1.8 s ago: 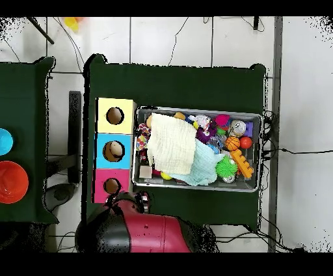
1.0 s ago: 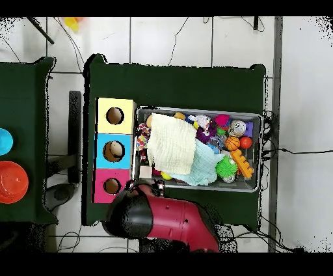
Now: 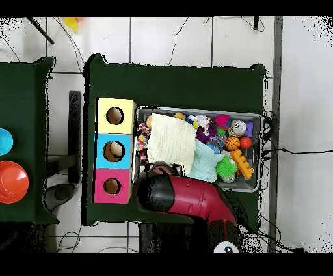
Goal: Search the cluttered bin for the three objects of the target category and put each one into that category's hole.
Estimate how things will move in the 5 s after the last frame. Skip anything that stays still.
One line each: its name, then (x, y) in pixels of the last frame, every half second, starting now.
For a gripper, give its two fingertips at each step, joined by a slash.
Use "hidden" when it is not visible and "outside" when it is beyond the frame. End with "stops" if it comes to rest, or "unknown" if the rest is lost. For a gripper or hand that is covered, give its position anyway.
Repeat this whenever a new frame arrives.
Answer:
gripper: (162, 164)/(173, 164) (171, 157)/(183, 158) (172, 152)/(183, 152) (167, 149)/(178, 150) (164, 145)/(175, 145) (163, 142)/(174, 142) (164, 136)/(175, 135) (165, 132)/(175, 131) (169, 124)/(179, 123) (174, 116)/(184, 116) (172, 116)/(182, 115)

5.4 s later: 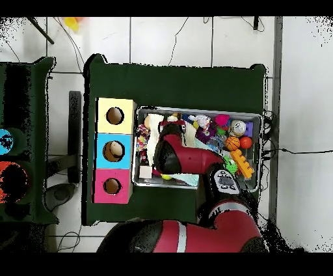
cream cloth: (172, 144) (171, 144) (171, 144) (171, 144) (171, 144) (171, 144) (171, 144) (172, 144) (172, 148) (171, 156) (169, 166)
small tan plush animal: (175, 121) (176, 123) (177, 124) (177, 124) (177, 123) (177, 123) (178, 123) (179, 125) (179, 133) (178, 143) (177, 156)
orange bowl: (7, 182) (7, 182) (7, 182) (7, 177) (7, 172) (9, 170) stops
gripper: (169, 115)/(179, 114) (171, 121)/(181, 120) (173, 123)/(183, 122) (173, 121)/(183, 121) (174, 121)/(183, 120) (178, 120)/(180, 120) (180, 120)/(180, 120) (180, 122)/(180, 122) (180, 132)/(180, 132) (179, 142)/(179, 142) (178, 154)/(178, 154)

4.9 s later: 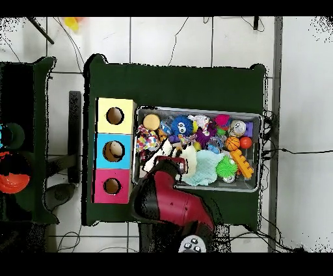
cream cloth: (170, 164) (168, 172) (172, 175) (185, 172) (186, 165) stops
small tan plush animal: (177, 153) (174, 168) (176, 174) (190, 172) (197, 148) (199, 143) stops
orange bowl: (10, 172) (10, 172) (5, 171) (5, 171) (11, 173) (10, 183) (5, 197) (1, 204) (0, 204) (0, 208) hidden
gripper: (179, 150)/(179, 150) (174, 166)/(174, 166) (177, 172)/(177, 172) (188, 172)/(188, 172) (196, 155)/(208, 158) (190, 146)/(202, 148) (186, 144)/(199, 146) (188, 139)/(200, 141) (189, 139)/(200, 141) (189, 140)/(199, 141) (188, 141)/(198, 142)

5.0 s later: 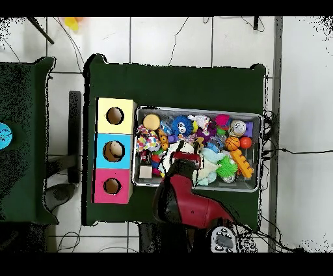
small tan plush animal: (199, 143) (199, 143) (198, 143) (196, 143) (196, 143) (194, 144) (194, 145) (196, 148) (197, 150) (199, 151) (201, 152)
gripper: (188, 142)/(198, 143) (191, 144)/(201, 145) (192, 144)/(202, 145) (192, 143)/(202, 144) (191, 142)/(201, 143) (189, 143)/(198, 146) (190, 145)/(199, 148) (194, 149)/(203, 152) (195, 152)/(204, 155) (197, 153)/(206, 156) (202, 154)/(203, 154)

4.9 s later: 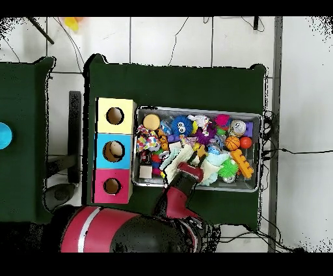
cream cloth: (189, 166) (190, 166) (189, 166) (186, 166) (179, 167) (175, 168) (175, 168) (176, 164) (176, 161) stops
small tan plush animal: (201, 152) (203, 152) (200, 151) (193, 152) (180, 155) (176, 157) (183, 159) (184, 150) (177, 139) (173, 134) (173, 134)
gripper: (198, 153)/(206, 155) (203, 154)/(203, 154) (200, 153)/(200, 153) (194, 156)/(194, 156) (181, 158)/(181, 158) (177, 160)/(177, 160) (184, 162)/(184, 162) (184, 161)/(191, 165) (185, 161)/(196, 167) (189, 162)/(200, 167) (187, 160)/(198, 163)

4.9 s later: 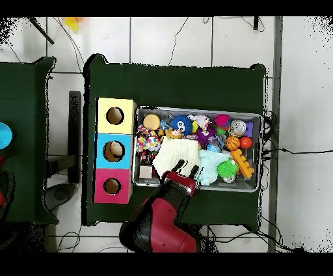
blue cup: (2, 136) (0, 127) (2, 131) stops
gripper: (188, 162)/(199, 165) (179, 148)/(190, 150) (168, 137)/(179, 139) (161, 126)/(172, 128) (162, 122)/(173, 123) (168, 122)/(178, 123) (169, 123)/(179, 124) (176, 136)/(186, 137) (178, 138)/(188, 140) (174, 138)/(183, 139) (177, 136)/(177, 136)

